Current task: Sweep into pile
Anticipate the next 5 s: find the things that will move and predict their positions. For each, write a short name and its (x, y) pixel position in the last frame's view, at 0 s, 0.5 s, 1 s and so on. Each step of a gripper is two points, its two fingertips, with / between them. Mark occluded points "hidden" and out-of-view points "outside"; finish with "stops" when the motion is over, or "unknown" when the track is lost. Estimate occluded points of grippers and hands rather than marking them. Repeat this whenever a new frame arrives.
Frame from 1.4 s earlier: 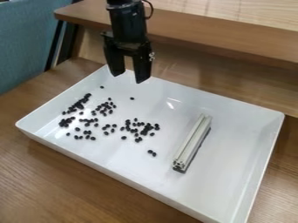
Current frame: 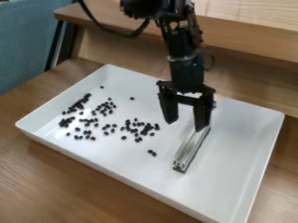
silver aluminum bar: (192, 142) (192, 142) (193, 142) (188, 144) (165, 156) (161, 147) (151, 130) (130, 124) (115, 119) (103, 114) (93, 110)
black beans: (106, 121) (106, 121) (106, 121) (106, 121) (106, 121) (105, 120) (103, 119) (96, 116) (90, 114) (84, 112) (78, 111)
black robot gripper: (171, 122)/(201, 130) (175, 140)/(206, 149) (182, 146)/(205, 156) (178, 149)/(194, 158) (155, 157)/(169, 169) (150, 147)/(163, 159) (140, 133)/(153, 143) (120, 126)/(132, 136) (106, 121)/(117, 131) (95, 114)/(105, 125) (85, 110)/(95, 121)

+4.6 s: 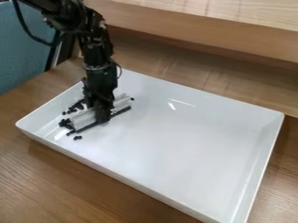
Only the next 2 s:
silver aluminum bar: (101, 113) (92, 110) stops
black beans: (82, 111) (77, 111) (74, 112) (70, 114) (70, 114)
black robot gripper: (93, 113)/(102, 123) (83, 111)/(95, 121) (75, 112)/(95, 122) (71, 106)/(94, 113) (79, 80)/(103, 85)

